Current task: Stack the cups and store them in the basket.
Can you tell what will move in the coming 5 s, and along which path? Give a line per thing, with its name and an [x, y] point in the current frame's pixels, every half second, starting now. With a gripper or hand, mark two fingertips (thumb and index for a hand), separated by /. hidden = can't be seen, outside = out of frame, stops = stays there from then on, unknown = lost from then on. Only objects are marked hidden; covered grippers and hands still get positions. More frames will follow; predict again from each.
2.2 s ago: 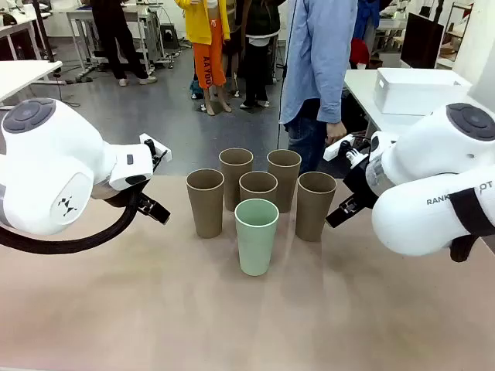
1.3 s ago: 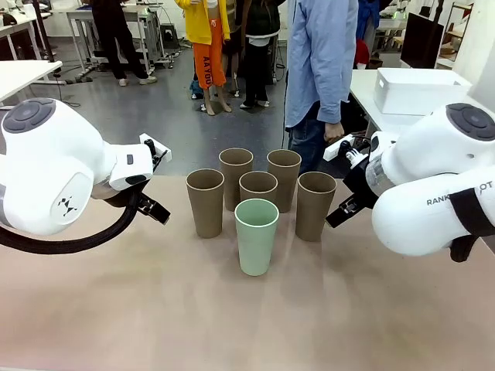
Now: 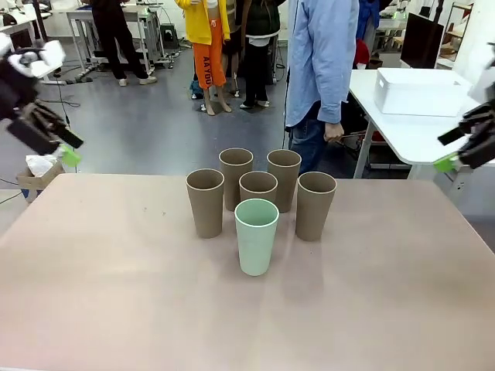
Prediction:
hand on the left: [343, 137]/[337, 140] [343, 137]/[337, 140] [343, 137]/[337, 140] [344, 136]/[338, 139] [334, 135]/[329, 137] [304, 138]/[299, 140] [268, 148]/[262, 150] [244, 155]/[238, 156] [219, 161]/[214, 163] [205, 165]/[200, 167] [207, 164]/[202, 167]
hand on the right: outside outside outside outside outside outside [329, 135]/[332, 138] [317, 147]/[320, 149] [306, 158]/[309, 161] [299, 165]/[302, 168] [299, 166]/[302, 170]
robot's left gripper: [78, 164]/[82, 146] [45, 174]/[56, 155] [56, 170]/[68, 151] stops
robot's right gripper: [440, 145]/[435, 167] [462, 148]/[468, 172] [465, 150]/[472, 174] [465, 154]/[473, 176] stops

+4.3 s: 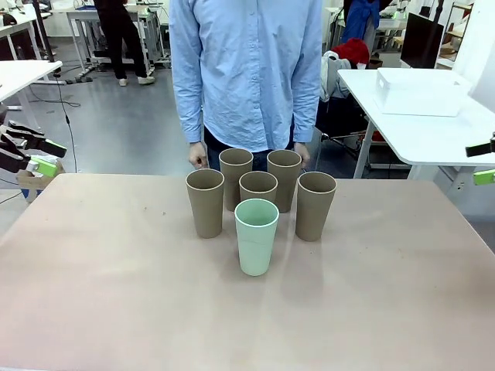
robot's left gripper: [55, 171]/[66, 153] [55, 171]/[66, 153] [55, 171]/[66, 153] [61, 170]/[72, 153] [113, 177]/[124, 163] [148, 185]/[159, 169] [149, 186]/[159, 171] [173, 216]/[182, 195] [182, 222]/[191, 199] [188, 219]/[197, 197] [193, 215]/[201, 193]
robot's right gripper: [466, 154]/[473, 178] [466, 154]/[473, 178] [466, 154]/[474, 178] [450, 157]/[458, 179] [378, 168]/[384, 187] [349, 188]/[355, 205] [354, 184]/[360, 201] [334, 193]/[338, 207] [325, 196]/[331, 212] [323, 198]/[329, 215] [317, 200]/[324, 219]

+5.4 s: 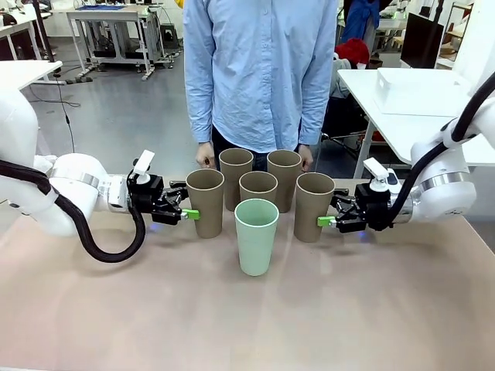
brown cup: [206, 203] [207, 203] [209, 204] [210, 204] [202, 206] [179, 212] [144, 219] [121, 214] [97, 210] stops
brown cup: [312, 207] [311, 207] [311, 207] [310, 207] [318, 206] [338, 211] [366, 219] [382, 222] [398, 225] stops
robot's left gripper: [200, 216]/[208, 194] [211, 220]/[219, 199] [215, 219]/[223, 198] [220, 216]/[225, 202] [217, 219]/[223, 200] [189, 226]/[199, 204] [142, 237]/[155, 211] [109, 233]/[124, 206] stops
robot's right gripper: [309, 202]/[317, 221] [302, 203]/[309, 221] [296, 205]/[303, 223] [293, 208]/[297, 219] [295, 206]/[301, 221] [319, 205]/[326, 225] [342, 212]/[351, 237] [356, 216]/[366, 242] [370, 221]/[384, 248] stops

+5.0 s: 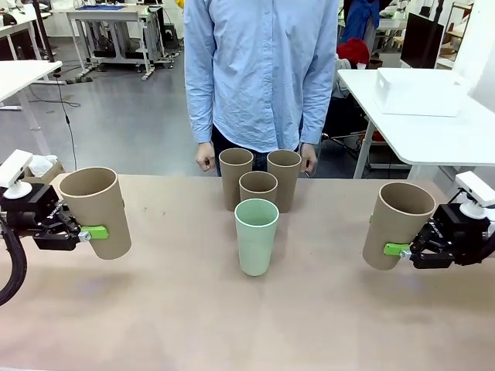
brown cup: [236, 179] [236, 179] [236, 179] [179, 106] [118, 94] [81, 121] [87, 177] [89, 190] stops
brown cup: [283, 181] [283, 181] [284, 180] [351, 116] [402, 121] [425, 148] [408, 192] [406, 204] stops
brown cup: [258, 204] [258, 204] [258, 204] [258, 204] [258, 204] [258, 204] [258, 204] [258, 204] [258, 204] [250, 191] [120, 82]
mint green cup: [256, 236] [256, 236] [256, 236] [256, 236] [256, 236] [256, 236] [256, 236] [256, 236] [256, 236] [258, 226] [369, 99]
hand on the left: [213, 166]/[207, 169] [214, 133]/[204, 137] [239, 147]/[235, 160] [197, 79]/[165, 77] [144, 69]/[86, 61] [111, 93]/[39, 83] [116, 152]/[47, 148] [121, 139]/[71, 133] [233, 167]/[208, 172] [261, 161]/[241, 172] [149, 59]/[93, 43]
hand on the right: [302, 170]/[309, 172] [297, 128]/[308, 135] [283, 144]/[288, 159] [348, 71]/[379, 92] [385, 81]/[443, 88] [398, 114]/[470, 114] [384, 162]/[449, 173] [377, 141]/[417, 134] [267, 175]/[274, 191] [245, 182]/[244, 207] [341, 71]/[381, 44]

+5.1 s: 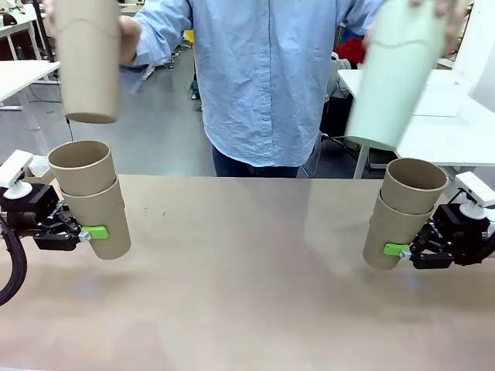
brown cup: [88, 56] [73, 92] [77, 153] [78, 168] stops
mint green cup: [397, 68] [425, 113] [417, 172] [415, 186] stops
hand on the left: [121, 35]/[56, 12] [106, 66]/[40, 29] [107, 126]/[35, 115] [124, 118]/[77, 123] [164, 115]/[158, 123] [191, 145]/[185, 149] [201, 167]/[195, 168] [194, 173]/[188, 175] [197, 171]/[191, 174] [199, 167]/[193, 169] [213, 166]/[207, 168]
hand on the right: [365, 44]/[415, 3] [393, 80]/[442, 53] [389, 143]/[437, 144] [382, 126]/[424, 130] [363, 109]/[371, 112] [322, 142]/[328, 144] [299, 163]/[303, 164] [301, 161]/[305, 163] [299, 160]/[304, 162] [296, 163]/[301, 164] [296, 157]/[300, 157]

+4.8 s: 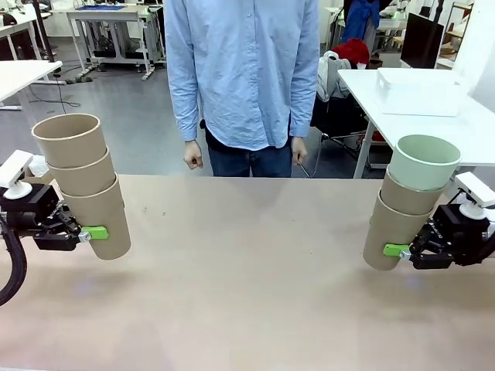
white plastic basket: [422, 92] [422, 92] [422, 92] [422, 92] [422, 92] [422, 92] [422, 92] [421, 92] [411, 84] [395, 72] [381, 62]
hand on the left: [201, 166]/[195, 168] [232, 166]/[226, 169] [266, 162]/[261, 166] [306, 143]/[300, 145] [322, 137]/[317, 140] [349, 132]/[345, 138] [424, 88]/[427, 93] [458, 72]/[474, 72] [437, 72]/[453, 73] [412, 60]/[421, 65] [389, 48]/[392, 57]
hand on the right: [295, 163]/[299, 163] [297, 148]/[300, 148] [299, 135]/[301, 135] outside outside outside [382, 72]/[382, 83] [383, 73]/[382, 82] [380, 64]/[378, 71] [374, 49]/[372, 55] [371, 37]/[368, 41]

